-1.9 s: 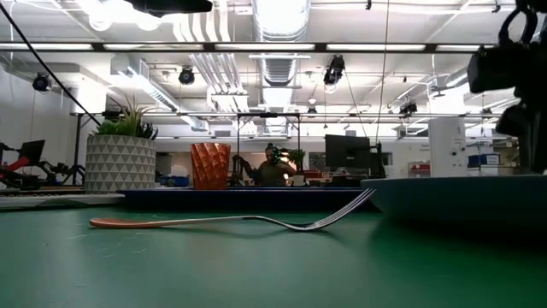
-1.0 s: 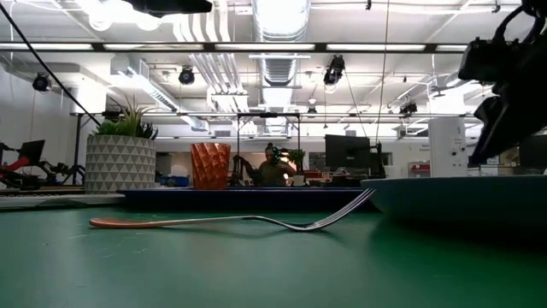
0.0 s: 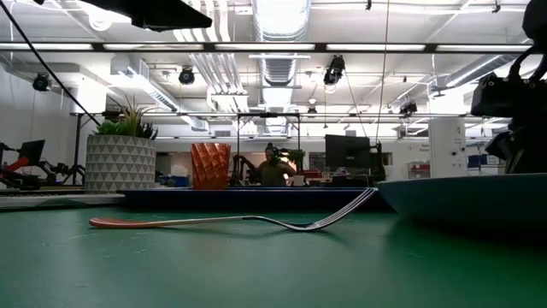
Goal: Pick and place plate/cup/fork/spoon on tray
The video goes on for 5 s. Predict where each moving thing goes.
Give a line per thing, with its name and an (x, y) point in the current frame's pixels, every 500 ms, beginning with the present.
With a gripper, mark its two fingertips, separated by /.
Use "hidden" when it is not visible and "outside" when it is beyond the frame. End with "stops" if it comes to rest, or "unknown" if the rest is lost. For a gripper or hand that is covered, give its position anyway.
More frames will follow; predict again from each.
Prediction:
blue-gray plate: (501, 202) (425, 143) (350, 84) (315, 117) (289, 172) (292, 174) (295, 176) (296, 180) (297, 185) stops
robot's left gripper: (211, 23)/(211, 22) (213, 25)/(213, 25) (214, 21)/(214, 21) (215, 11)/(215, 11) outside (225, 12)/(225, 12) (220, 35)/(220, 35) (217, 29)/(217, 29) (184, 92)/(184, 91) (201, 91)/(201, 91) (202, 96)/(202, 96)
robot's right gripper: (524, 213)/(523, 213) (528, 147)/(528, 148) (388, 85)/(388, 85) (343, 143)/(343, 143) (332, 165)/(332, 165) (334, 172)/(334, 172) (337, 171)/(337, 171) (338, 179)/(341, 179) (327, 152)/(337, 153) (295, 135)/(296, 137) (290, 135)/(290, 135)

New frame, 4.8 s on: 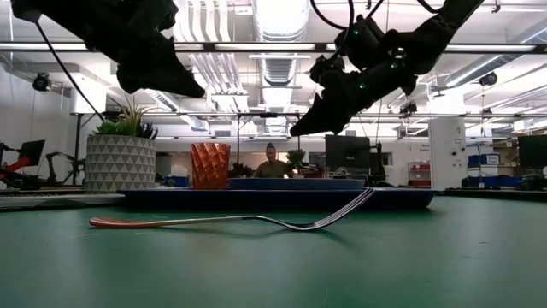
metal fork with orange handle: (234, 218) (234, 218) (234, 218) (234, 218) (234, 218) (234, 218) (231, 217) (228, 191) (212, 103) (198, 128) (181, 169)
robot's left gripper: (201, 92)/(201, 92) (224, 104)/(224, 103) (234, 70)/(234, 70) (264, 88)/(264, 88) (230, 133)/(231, 132) (256, 186)/(261, 183) (226, 226)/(228, 231) (236, 207)/(236, 207) (248, 72)/(249, 72) (216, 131)/(216, 131) (186, 173)/(186, 172)
robot's right gripper: (289, 132)/(289, 132) (300, 142)/(300, 142) (331, 134)/(331, 135) (324, 19)/(324, 19) outside outside outside outside outside outside outside

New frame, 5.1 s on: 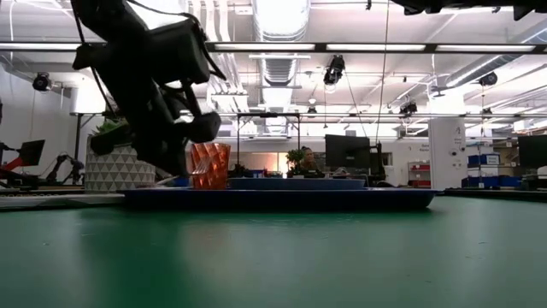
metal fork with orange handle: (178, 176) (174, 187) (169, 193) stops
robot's left gripper: (183, 175)/(183, 175) (183, 180)/(183, 180) (175, 194)/(175, 194) (168, 195)/(172, 194) (177, 190)/(182, 189) (196, 131)/(200, 128) outside outside outside outside outside

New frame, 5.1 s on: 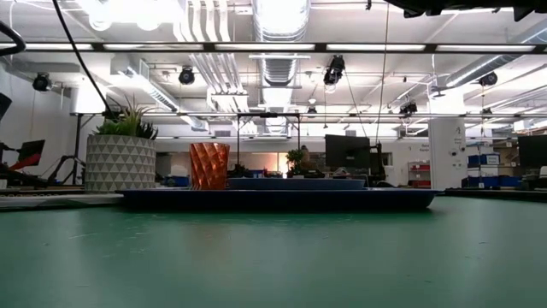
spoon with blue handle: hidden (68, 52) hidden (247, 11) (237, 25) (235, 30) (241, 33) (248, 38) (263, 44) (292, 62) (327, 72)
robot's left gripper: outside (116, 52)/(116, 52) outside outside outside outside outside outside outside (257, 29)/(257, 27) (256, 45)/(257, 32)
robot's right gripper: outside outside outside outside outside outside outside outside outside outside (263, 9)/(263, 10)

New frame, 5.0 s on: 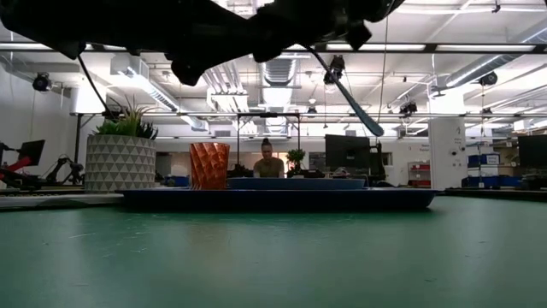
spoon with blue handle: (327, 72) (350, 79) (307, 73) (289, 81) (271, 89) (259, 107) (256, 141) (253, 174) (264, 181) (278, 181) (278, 181)
robot's left gripper: (256, 45)/(257, 32) (254, 58)/(256, 46) (249, 68)/(254, 60) (249, 65)/(257, 57) (267, 77)/(278, 72) (265, 78)/(270, 76) (269, 72)/(269, 72) (268, 68)/(268, 68) (265, 76)/(265, 76) (267, 73)/(267, 73) (250, 62)/(250, 62)
robot's right gripper: (263, 9)/(263, 10) (287, 27)/(287, 27) (272, 28)/(272, 29) (264, 46)/(264, 46) (252, 46)/(252, 46) (252, 54)/(253, 55) (252, 52)/(253, 52) (251, 45)/(260, 52) (280, 43)/(287, 49) (317, 103)/(322, 106) (275, 118)/(282, 121)

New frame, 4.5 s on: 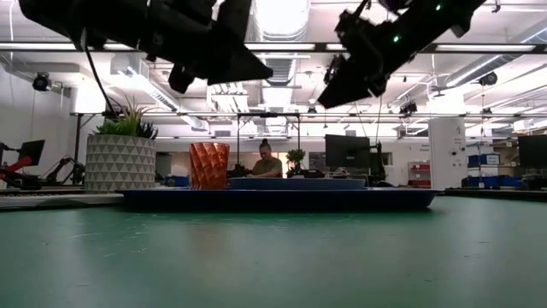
spoon with blue handle: (278, 181) (278, 181) (278, 181) (278, 181) hidden hidden hidden (281, 150) (284, 95) (283, 71) (279, 69)
robot's left gripper: (267, 73)/(267, 73) (250, 62)/(250, 62) (234, 72)/(234, 72) (215, 58)/(215, 58) (214, 61)/(214, 61) (216, 56)/(216, 56) (217, 54)/(217, 54) (219, 47)/(219, 47) (228, 52)/(228, 52) (252, 61)/(252, 61) (262, 59)/(264, 57)
robot's right gripper: (317, 103)/(322, 106) (275, 118)/(282, 121) (282, 166)/(292, 166) (287, 177)/(290, 173) (287, 187)/(279, 182) (284, 200)/(275, 196) (280, 197)/(278, 197) (278, 151)/(278, 151) (274, 94)/(273, 94) (274, 11)/(274, 12) (269, 10)/(269, 10)

